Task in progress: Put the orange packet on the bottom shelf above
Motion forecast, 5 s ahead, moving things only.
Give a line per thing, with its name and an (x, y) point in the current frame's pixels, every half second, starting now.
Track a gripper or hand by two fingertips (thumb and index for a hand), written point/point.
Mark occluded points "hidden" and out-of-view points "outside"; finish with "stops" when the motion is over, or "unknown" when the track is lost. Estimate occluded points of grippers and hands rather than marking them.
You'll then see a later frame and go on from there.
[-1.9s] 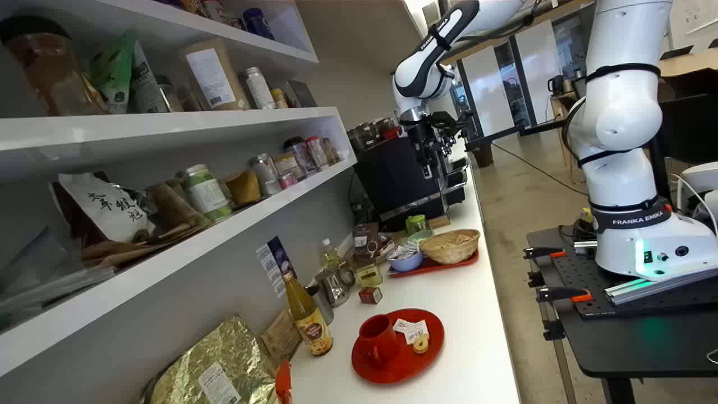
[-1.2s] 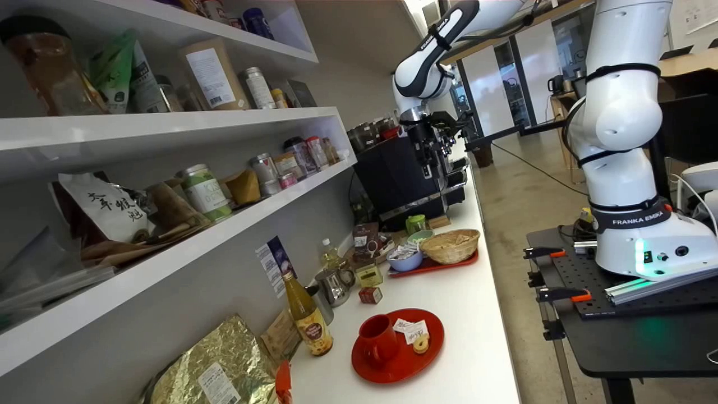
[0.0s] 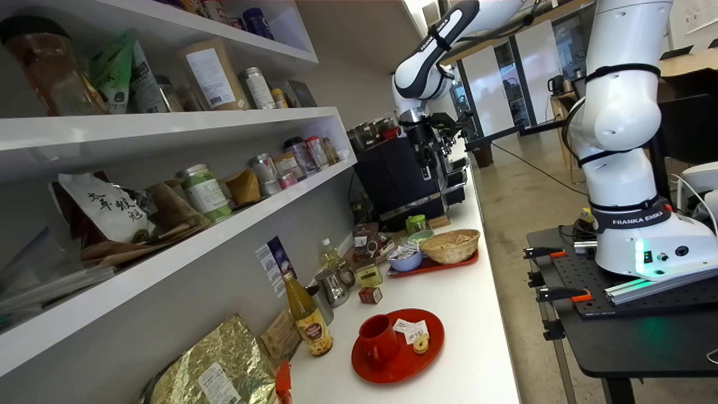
orange packet: (284, 388) (284, 388) (284, 388) (284, 388) (284, 388) (284, 388) (278, 391) (271, 393) (269, 391) (273, 382) (298, 358)
gripper: (436, 180)/(429, 181) (426, 212)/(422, 214) (414, 273)/(415, 281) (384, 338)/(383, 357) (352, 384)/outside outside outside outside outside outside (301, 386)/(300, 387)

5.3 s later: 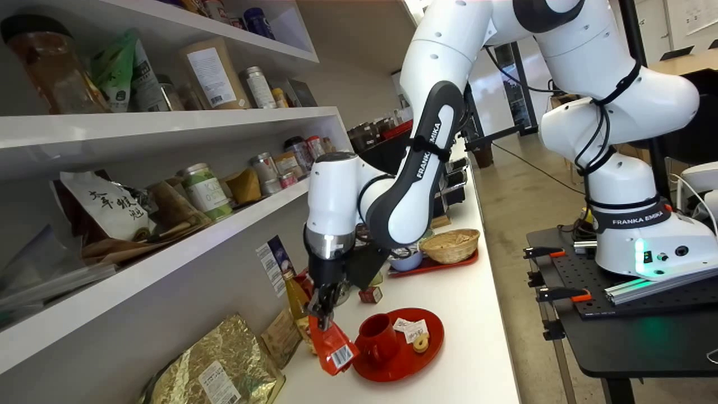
orange packet: (328, 337) (347, 270) (364, 208) (360, 170) (348, 155) (336, 151) (328, 148) (319, 145) (315, 148) stops
human hand: outside outside outside (712, 35)/(709, 45) (699, 34)/(693, 45) (685, 26)/(676, 39) (687, 14)/(680, 28) (700, 18)/(694, 31) (715, 29)/(711, 39) outside outside
gripper: (322, 327)/(322, 328) (345, 253)/(344, 254) (361, 200)/(361, 201) (363, 161)/(363, 161) (344, 145)/(343, 146) (334, 150)/(333, 150) (328, 146)/(327, 146) (314, 137)/(314, 137) (312, 143)/(312, 143) (313, 149)/(312, 149) (319, 154)/(315, 155)

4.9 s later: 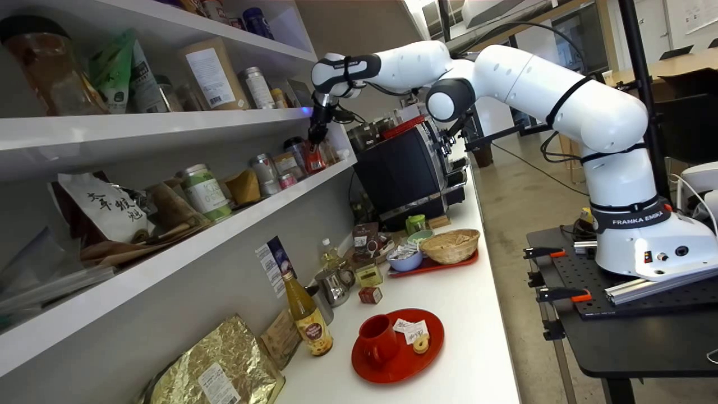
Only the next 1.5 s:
gripper: (315, 152)/(313, 153) (331, 151)/(324, 154) (339, 133)/(328, 135) (334, 132)/(322, 133)

